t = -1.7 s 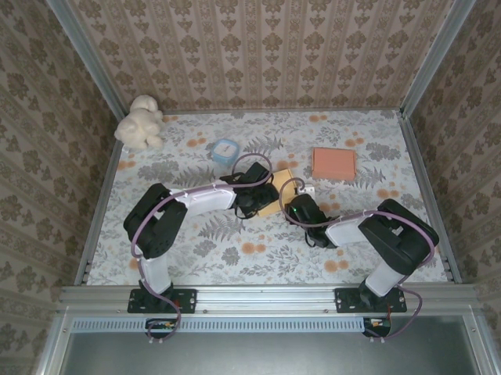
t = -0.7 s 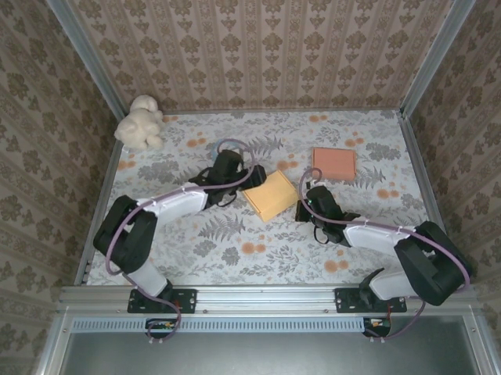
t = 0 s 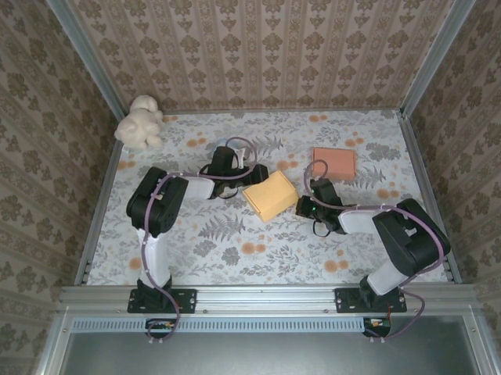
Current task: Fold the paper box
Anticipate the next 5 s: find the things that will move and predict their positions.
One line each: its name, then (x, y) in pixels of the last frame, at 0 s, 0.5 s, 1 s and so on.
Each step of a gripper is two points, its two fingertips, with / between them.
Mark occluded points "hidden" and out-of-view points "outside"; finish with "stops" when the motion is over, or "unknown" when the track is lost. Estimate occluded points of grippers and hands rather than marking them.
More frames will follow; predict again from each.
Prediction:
yellow paper box: (270, 195) (271, 198) (272, 200) (273, 202) (274, 202) (275, 203) (275, 204) (280, 202) stops
robot's left gripper: (255, 177)/(268, 174) (267, 179)/(281, 179) (272, 181)/(286, 183) (264, 189)/(278, 188) (255, 190)/(269, 187) (253, 201)/(269, 201) (256, 205)/(273, 206) (262, 202)/(278, 202) (264, 200)/(281, 199) (263, 205)/(278, 203) (255, 197)/(271, 196)
robot's right gripper: (299, 205)/(300, 205) (299, 200)/(299, 200) (297, 198)/(297, 198) (298, 197)/(298, 197) (306, 205)/(307, 205) (298, 223)/(298, 223) (290, 230)/(290, 230) (283, 227)/(283, 227) (286, 228)/(287, 228) (290, 224)/(291, 224) (315, 208)/(315, 208)

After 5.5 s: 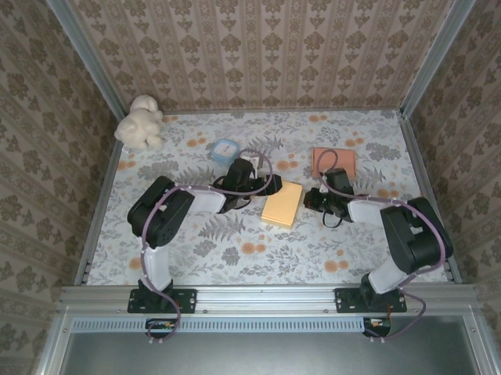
yellow paper box: (282, 204) (280, 201) (279, 203) (279, 202) (279, 202) (284, 199) (281, 186) (276, 170) (271, 162) stops
robot's left gripper: (264, 183)/(280, 182) (277, 179)/(292, 179) (278, 182)/(294, 181) (256, 174)/(273, 173) (248, 208)/(265, 205) (262, 210)/(277, 205) (262, 195)/(278, 189) (254, 170)/(270, 163) (250, 156)/(266, 149) (240, 160)/(258, 154) (231, 156)/(250, 150)
robot's right gripper: (305, 200)/(306, 200) (301, 196)/(301, 196) (303, 203)/(303, 203) (313, 200)/(323, 202) (301, 188)/(316, 189) (294, 188)/(308, 188) (297, 189)/(309, 190) (288, 172)/(299, 174) (282, 166)/(293, 167) (284, 163)/(297, 164) (300, 161)/(315, 162)

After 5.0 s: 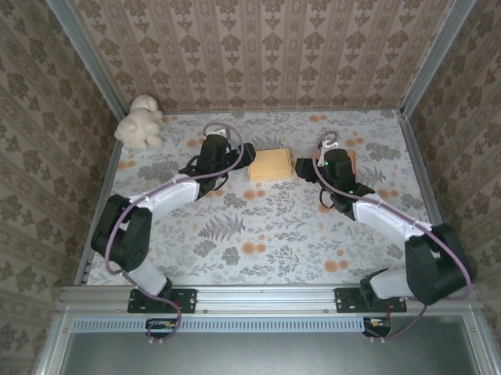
robot's left gripper: (231, 156)/(250, 150) (219, 166)/(247, 167) (185, 175)/(214, 173) (172, 180)/(201, 174) (160, 185)/(188, 175) (139, 192)/(165, 178) (116, 209)/(140, 191) (123, 199)/(149, 185) (150, 185)/(177, 183) (153, 174)/(180, 175) (153, 176)/(180, 177)
robot's right gripper: (299, 161)/(314, 161) (329, 170)/(360, 171) (345, 184)/(374, 186) (338, 173)/(366, 172) (330, 177)/(356, 175) (333, 172)/(360, 172) stops

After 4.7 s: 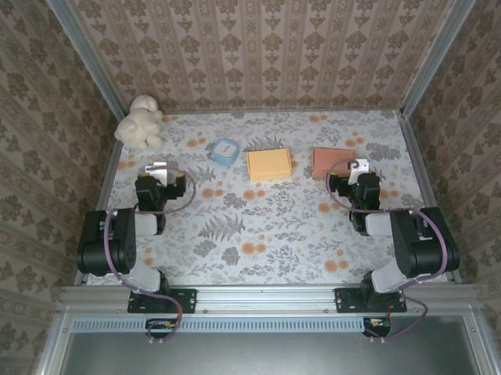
robot's left gripper: (151, 175)/(178, 175) (155, 176)/(182, 177) (159, 181)/(186, 184) (152, 170)/(179, 172) stops

